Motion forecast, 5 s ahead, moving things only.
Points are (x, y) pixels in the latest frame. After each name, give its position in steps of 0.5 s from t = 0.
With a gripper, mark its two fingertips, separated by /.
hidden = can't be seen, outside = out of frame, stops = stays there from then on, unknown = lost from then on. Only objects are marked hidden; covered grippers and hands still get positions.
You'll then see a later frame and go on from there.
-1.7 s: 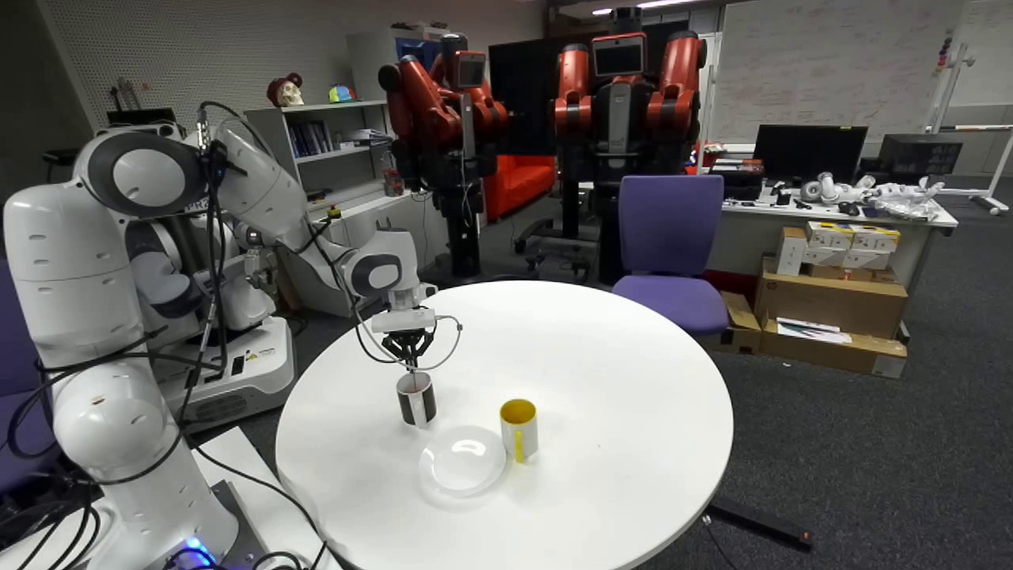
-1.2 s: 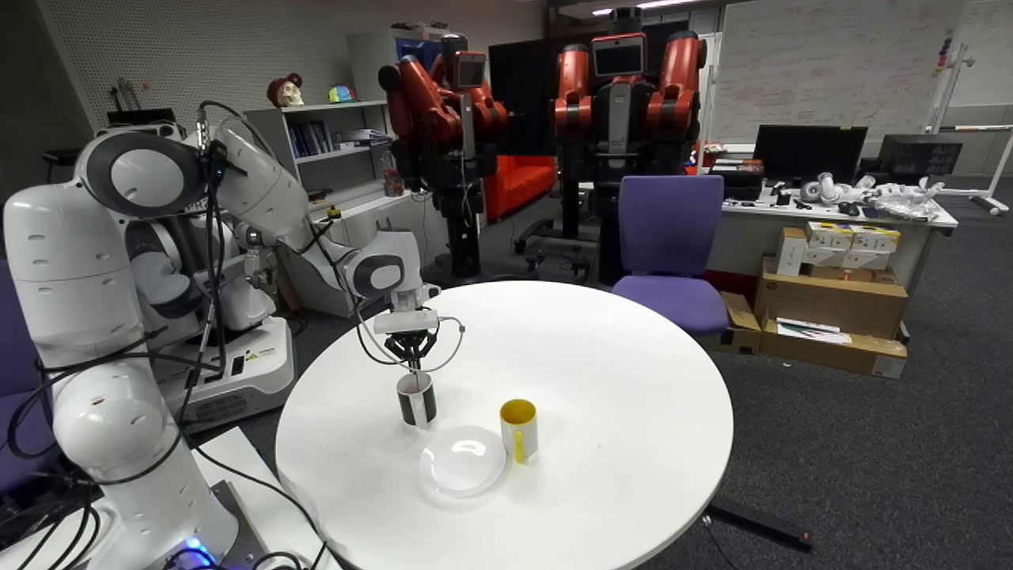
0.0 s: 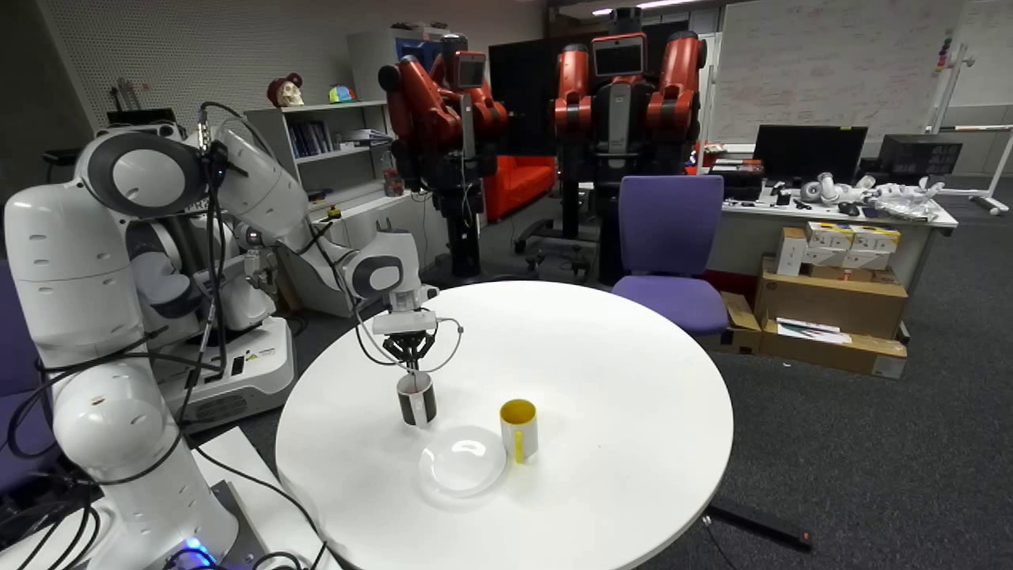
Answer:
metal spoon: (415, 383) (411, 382) (415, 383) (418, 383) (417, 382) (416, 382) (417, 378) (419, 374) (421, 369) (425, 364) (428, 360)
gripper: (415, 373)/(415, 373) (411, 373)/(410, 373) (416, 372)/(415, 372) (416, 375)/(415, 375) (414, 372)/(413, 373) (416, 371)/(415, 372) (418, 372)/(417, 372) (423, 367)/(422, 367) (423, 350)/(423, 350) (429, 336)/(428, 336) (430, 337)/(430, 337)

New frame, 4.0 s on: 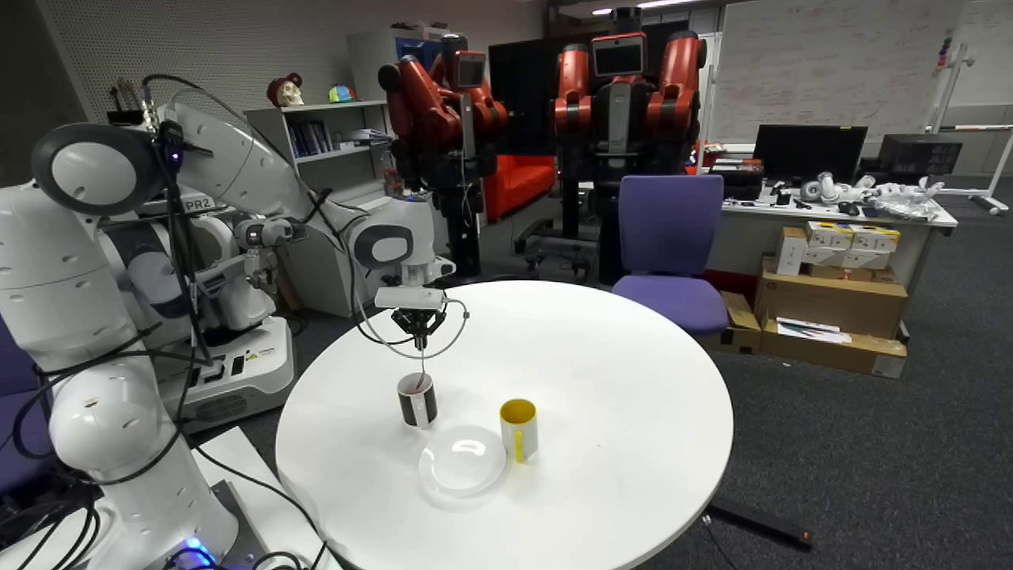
metal spoon: (421, 369) (425, 364) (428, 360) (425, 386) (423, 409) hidden hidden hidden hidden hidden hidden
gripper: (423, 350)/(423, 350) (429, 336)/(428, 336) (430, 337)/(430, 337) (425, 374)/(424, 374) (422, 400)/(421, 400) (424, 415)/(423, 414) (423, 440)/(422, 439) (440, 450)/(440, 449) (441, 451)/(441, 450) (438, 458)/(438, 457) (443, 477)/(443, 476)

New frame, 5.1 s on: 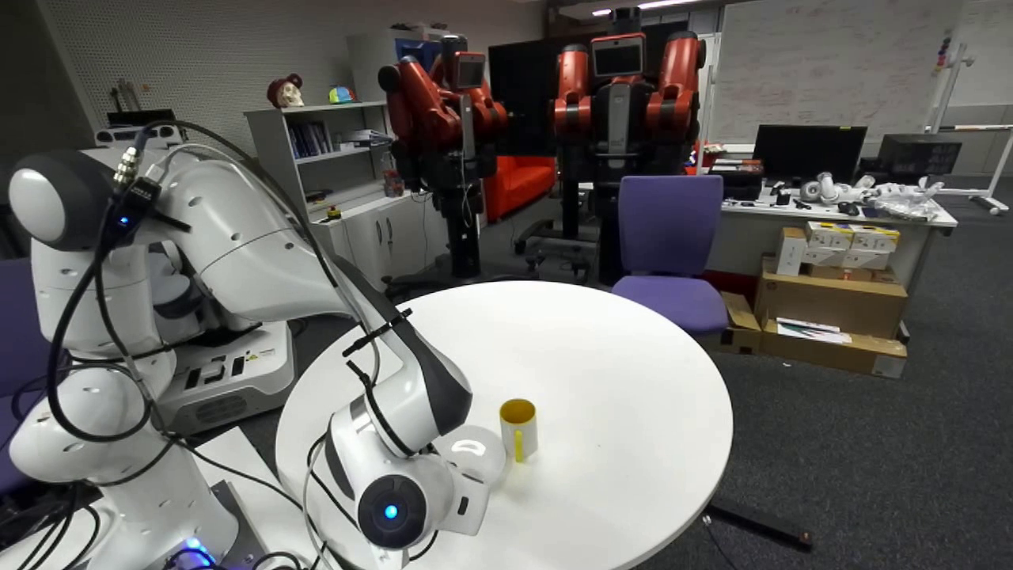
gripper: (445, 477)/(445, 476) (461, 474)/(460, 473) (466, 467)/(466, 466) (462, 465)/(462, 465) (464, 473)/(463, 473) (468, 480)/(466, 474) (475, 496)/(462, 465) (479, 506)/(461, 462) (477, 509)/(456, 464) (478, 492)/(449, 450) (467, 438)/(430, 410)

